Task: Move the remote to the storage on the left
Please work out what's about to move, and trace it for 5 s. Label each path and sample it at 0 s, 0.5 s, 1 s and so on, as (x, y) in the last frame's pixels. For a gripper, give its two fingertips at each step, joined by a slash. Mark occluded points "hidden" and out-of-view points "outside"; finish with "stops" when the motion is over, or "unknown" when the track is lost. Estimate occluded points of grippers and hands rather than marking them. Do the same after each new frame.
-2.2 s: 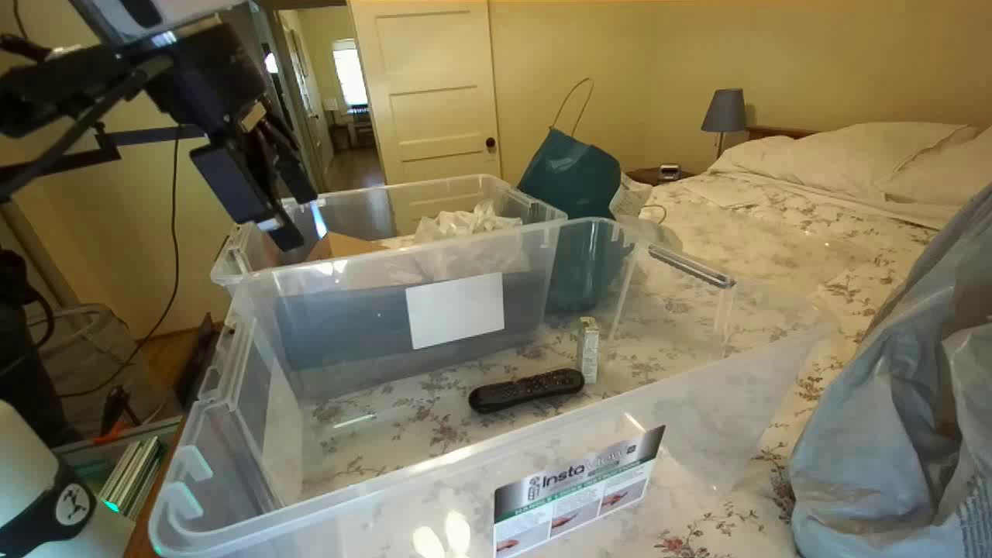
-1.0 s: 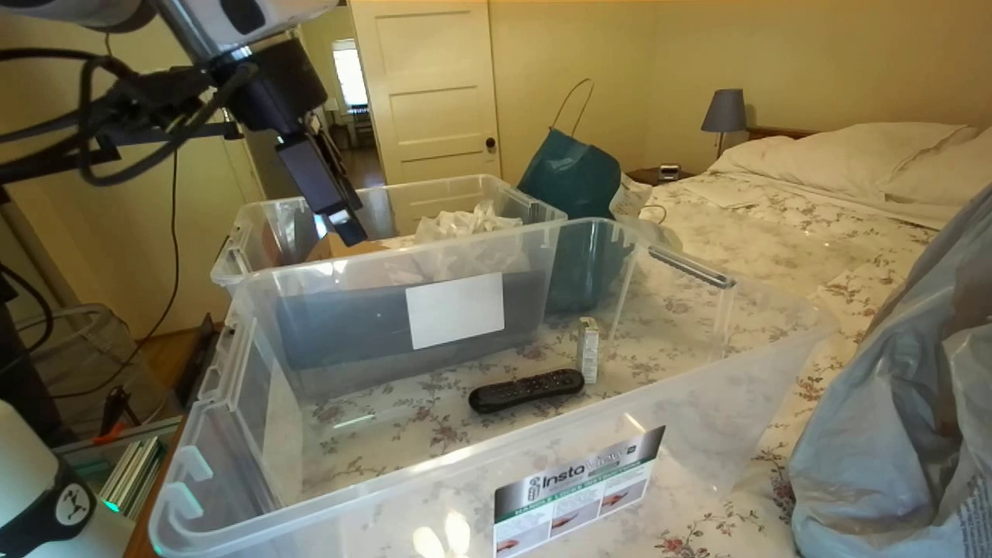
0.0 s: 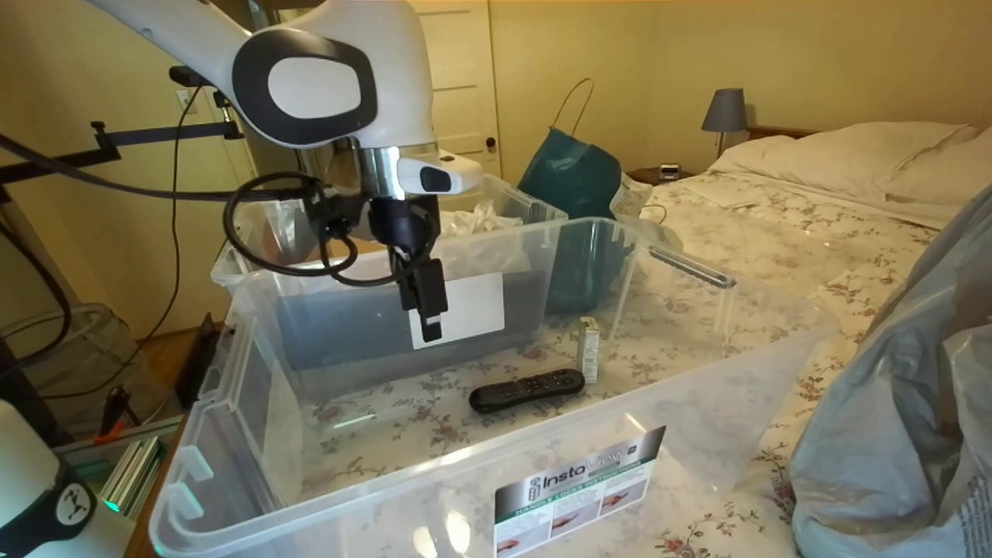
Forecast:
gripper: (433, 339)/(413, 311) (453, 368)/(435, 330) (486, 386)/(466, 344) (493, 390)/(470, 349) (481, 401)/(461, 360) (495, 417)/(475, 385) (518, 406)/(511, 390) (543, 398)/(543, 397) (506, 394)/(506, 381) (498, 398)/(495, 363) (489, 418)/(485, 378)

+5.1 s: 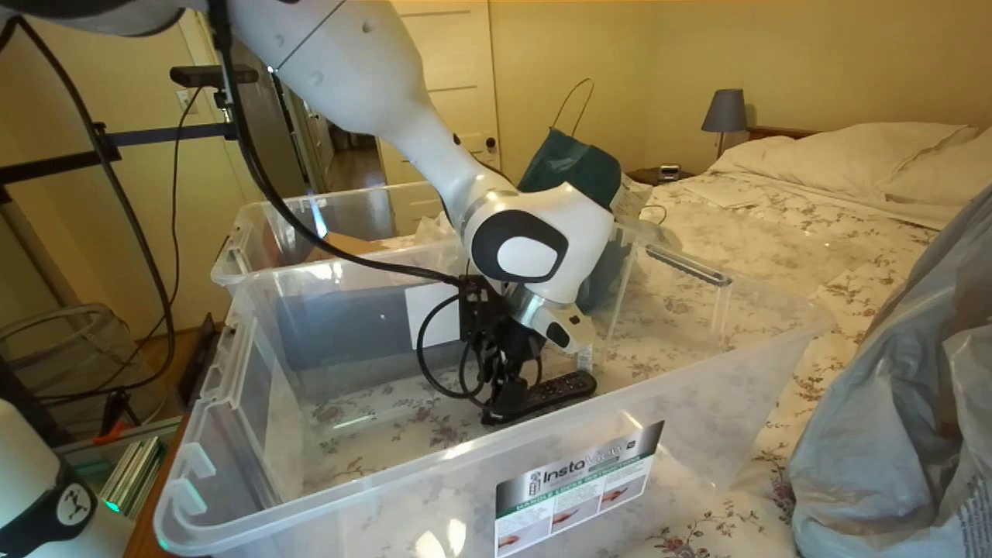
black remote control: (539, 397) (548, 393) (556, 381) (561, 384) (563, 401) stops
gripper: (487, 424)/(483, 385) (487, 425)/(484, 405) (495, 412)/(495, 411) (516, 355)/(516, 355) (499, 323)/(500, 318) (527, 393)/(522, 369) (560, 402)/(539, 368) (551, 413)/(521, 383) (544, 428)/(516, 400) (549, 442)/(532, 422) (549, 440)/(535, 419)

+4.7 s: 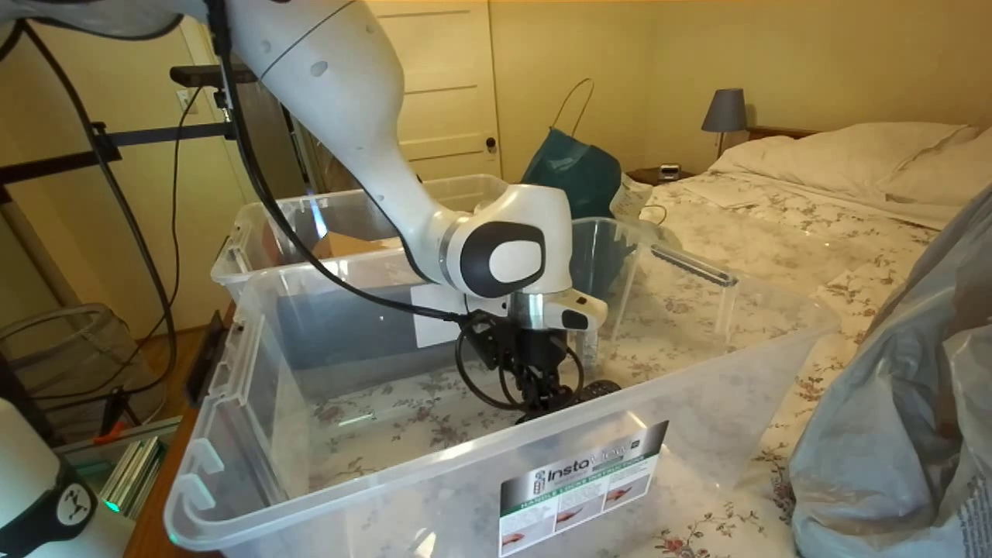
black remote control: (569, 405) (568, 402) (553, 406) (552, 403) (552, 403) (552, 403) (552, 403) (552, 403) (554, 403) (566, 385) (569, 312)
gripper: (549, 444)/(534, 424) (549, 426)/(536, 404) (550, 339)/(537, 319) (519, 326)/(506, 300) (527, 398)/(515, 362) (533, 408)/(516, 372) (544, 428)/(518, 390) (561, 436)/(531, 400) (551, 438)/(530, 416) (560, 427)/(543, 408) (574, 344)/(555, 331)

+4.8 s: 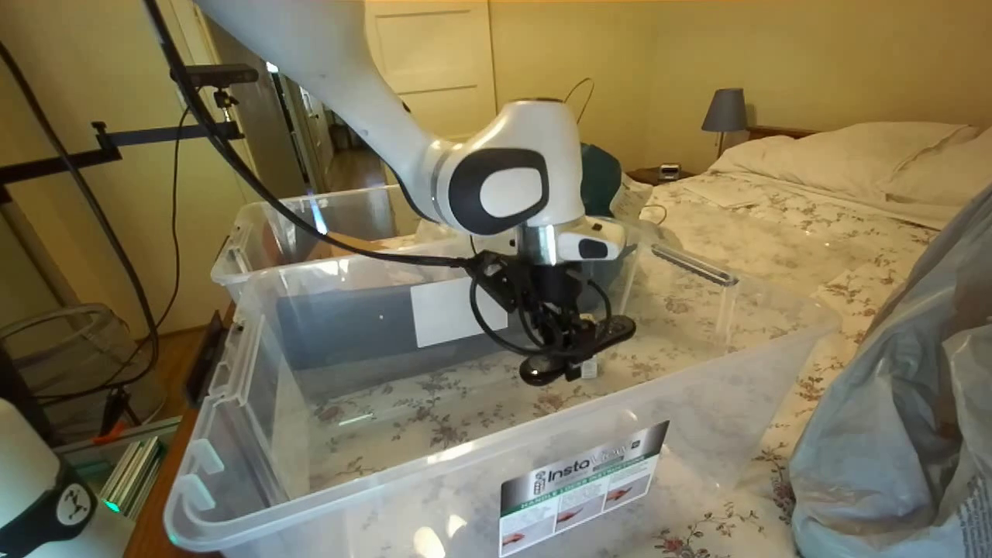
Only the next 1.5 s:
black remote control: (577, 350) (558, 254) (476, 249) (389, 249)
gripper: (572, 379)/(555, 363) (562, 281)/(542, 278) (454, 194)/(439, 205) (385, 204)/(370, 216)

